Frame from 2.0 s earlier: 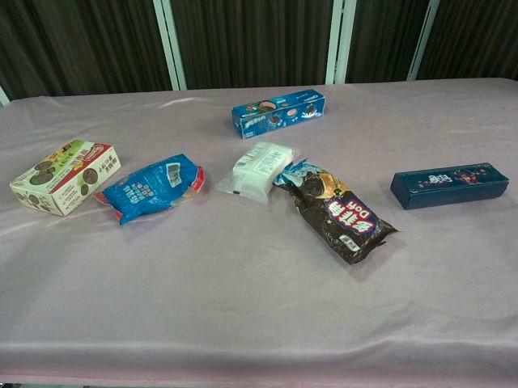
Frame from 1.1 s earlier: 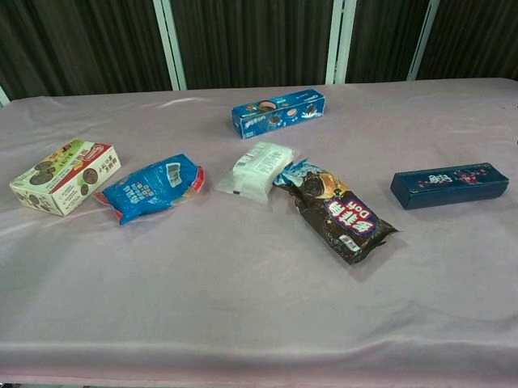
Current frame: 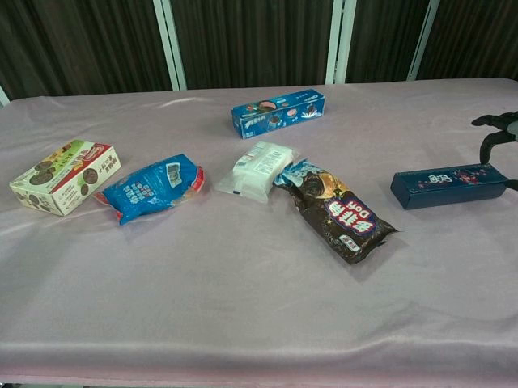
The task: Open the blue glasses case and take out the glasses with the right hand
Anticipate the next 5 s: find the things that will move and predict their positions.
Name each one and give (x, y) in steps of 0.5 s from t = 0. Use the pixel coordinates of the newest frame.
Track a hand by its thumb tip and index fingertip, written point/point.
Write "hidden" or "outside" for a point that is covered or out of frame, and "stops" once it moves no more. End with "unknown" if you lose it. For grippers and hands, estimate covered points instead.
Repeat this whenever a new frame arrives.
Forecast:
dark blue glasses case: (449, 185) (449, 185) (450, 181) (447, 175) (444, 176) (444, 176) (434, 179) (425, 193) (441, 217) (479, 229) (492, 215)
wire-rimmed glasses: hidden hidden hidden hidden hidden hidden hidden hidden (456, 209) (485, 209) (484, 196)
right robot hand: (503, 183)/(484, 162) (502, 183)/(482, 165) (501, 165)/(484, 161) (492, 148)/(477, 122) (484, 156)/(462, 107) (471, 198)/(438, 159) (455, 220)/(418, 184) (457, 229)/(423, 199) (477, 222)/(451, 208) outside (516, 195)/(516, 185)

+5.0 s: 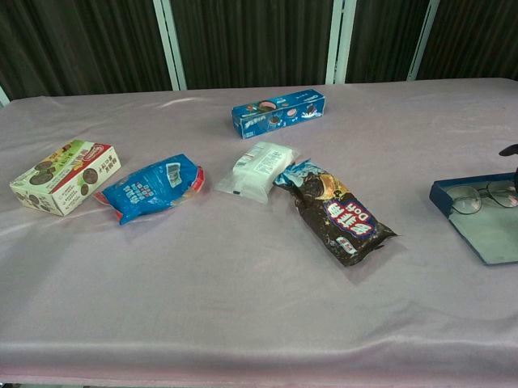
dark blue glasses case: (492, 215) (494, 209) (494, 209) (494, 209) (494, 209) (491, 206) (478, 190) (463, 181) (470, 167) stops
wire-rimmed glasses: (484, 196) (482, 193) (482, 193) (482, 193) (482, 193) (479, 189) (468, 176) (473, 206) (490, 233) stops
right robot hand: (516, 195)/(516, 185) (516, 183)/(516, 174) (504, 177)/(480, 157) (494, 178)/(479, 168) (487, 181)/(475, 173) (482, 177)/(472, 170) (469, 156)/(462, 149) (457, 148)/(451, 138) (468, 139)/(458, 121) (479, 152)/(455, 114) (501, 185)/(456, 141)

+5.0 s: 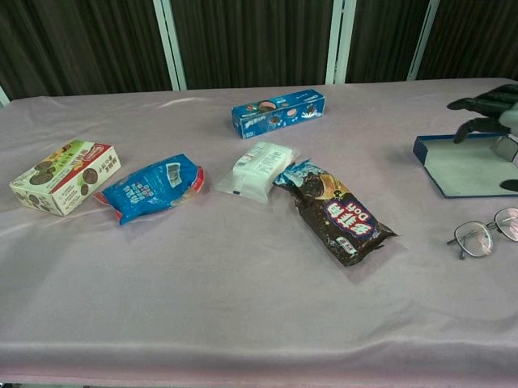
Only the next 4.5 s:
wire-rimmed glasses: (490, 233) (490, 233) (490, 233) (492, 233) (494, 229) (458, 215) (374, 199) (255, 241) (223, 260) (223, 260)
right robot hand: (501, 185)/(456, 141) (516, 226)/(492, 197) (507, 231)/(488, 217) (497, 230)/(491, 225) (494, 226)/(492, 222) (459, 213)/(457, 209) (375, 194)/(371, 191) (256, 236)/(248, 224) (265, 238)/(236, 194) (329, 215)/(280, 141)

